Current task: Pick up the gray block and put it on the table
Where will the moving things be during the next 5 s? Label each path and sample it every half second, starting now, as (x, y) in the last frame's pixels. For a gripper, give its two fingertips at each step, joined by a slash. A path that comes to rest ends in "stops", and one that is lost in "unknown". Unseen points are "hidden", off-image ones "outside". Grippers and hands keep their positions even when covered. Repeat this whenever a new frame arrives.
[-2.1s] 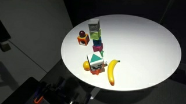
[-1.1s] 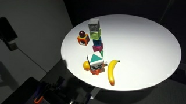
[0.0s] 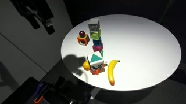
gripper: (52, 34)/(39, 29) (67, 32)/(54, 27) (84, 27)/(70, 25) (86, 27)/(72, 25) (86, 27)/(72, 25) (90, 27)/(75, 24) (96, 23)/(82, 21) (99, 22)/(85, 19) (99, 22)/(86, 19) (100, 25)/(87, 22) (101, 27)/(88, 24)

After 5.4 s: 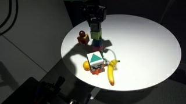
gray block: (95, 25) (92, 24) (89, 22) (86, 22) (82, 27) (78, 30) (78, 31) (78, 32) (75, 34) (73, 37) (72, 39)
gripper: (99, 28)/(91, 27) (98, 27)/(90, 25) (96, 23)/(88, 22) (89, 23)/(82, 23) (86, 27)/(78, 27) (82, 31)/(74, 32) (82, 32)/(74, 32) (82, 33)/(74, 33) (79, 35)/(72, 36) (76, 38)/(69, 39) (76, 40)/(70, 41)

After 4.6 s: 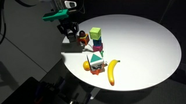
gray block: (72, 38) (72, 39) (71, 41) (72, 43) (73, 46) stops
gripper: (76, 38)/(69, 39) (76, 40)/(69, 41) (75, 42)/(69, 42) (76, 43)/(70, 44) (76, 44)/(70, 45) (77, 44)/(69, 45) (78, 39)/(69, 40) (78, 35)/(69, 36) (79, 36)/(68, 36) (80, 36)/(70, 36) (78, 37)/(68, 37)

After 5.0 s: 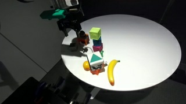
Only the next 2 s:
gripper: (78, 37)/(68, 37) (75, 35)/(64, 34) (70, 30)/(59, 29) (65, 26)/(54, 25) (66, 26)/(54, 26)

